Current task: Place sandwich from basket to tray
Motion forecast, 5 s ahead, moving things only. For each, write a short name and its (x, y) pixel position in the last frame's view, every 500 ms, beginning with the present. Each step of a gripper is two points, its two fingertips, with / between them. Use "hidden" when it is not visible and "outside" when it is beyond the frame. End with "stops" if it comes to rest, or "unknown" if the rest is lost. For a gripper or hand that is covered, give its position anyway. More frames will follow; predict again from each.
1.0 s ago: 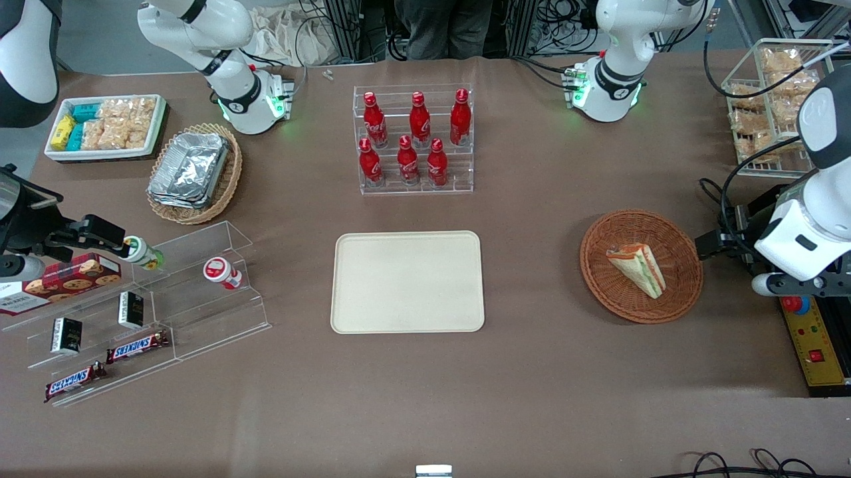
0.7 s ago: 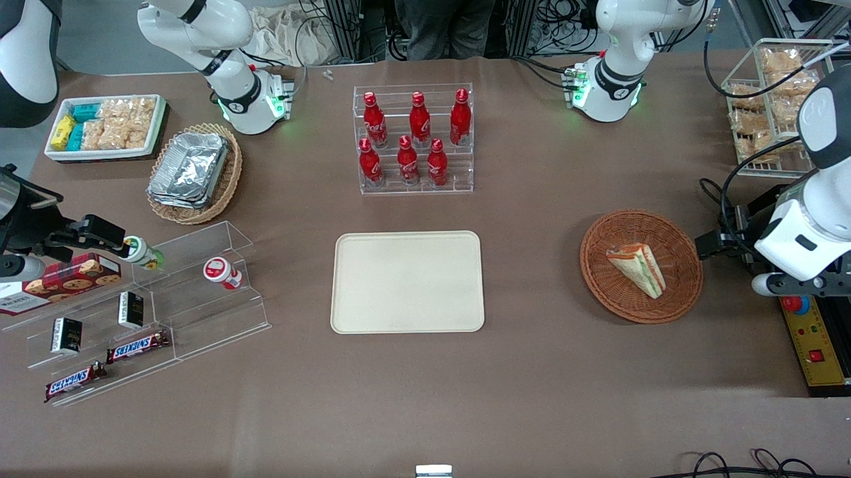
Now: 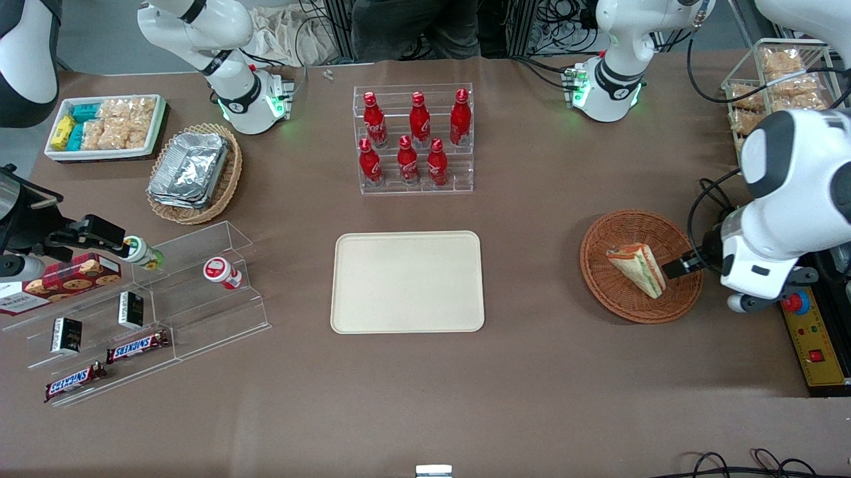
triangular sandwich: (638, 268) (638, 268) (638, 268) (638, 268) (638, 268) (638, 268) (639, 268) (641, 268) (649, 266) (704, 256) (608, 249)
gripper: (669, 272)/(709, 253) (644, 272)/(676, 249) (634, 272)/(662, 248) (634, 269)/(659, 244) (633, 269)/(656, 244) (627, 269)/(649, 245) (630, 271)/(649, 248) (635, 268)/(644, 257) (646, 265)/(651, 259) (696, 253)/(709, 245) (602, 231)/(619, 228)

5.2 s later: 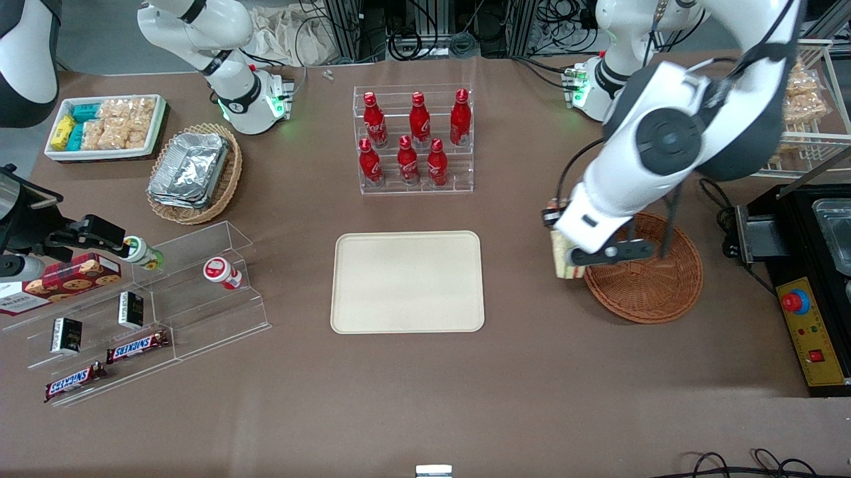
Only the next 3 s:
triangular sandwich: (566, 246) (506, 265) (467, 277) (460, 280) stops
gripper: (559, 231)/(575, 229) (484, 260)/(498, 259) (455, 265)/(467, 264) (448, 270)/(465, 270) (448, 272)/(484, 270) (498, 275)/(540, 265) (570, 250)/(617, 242)

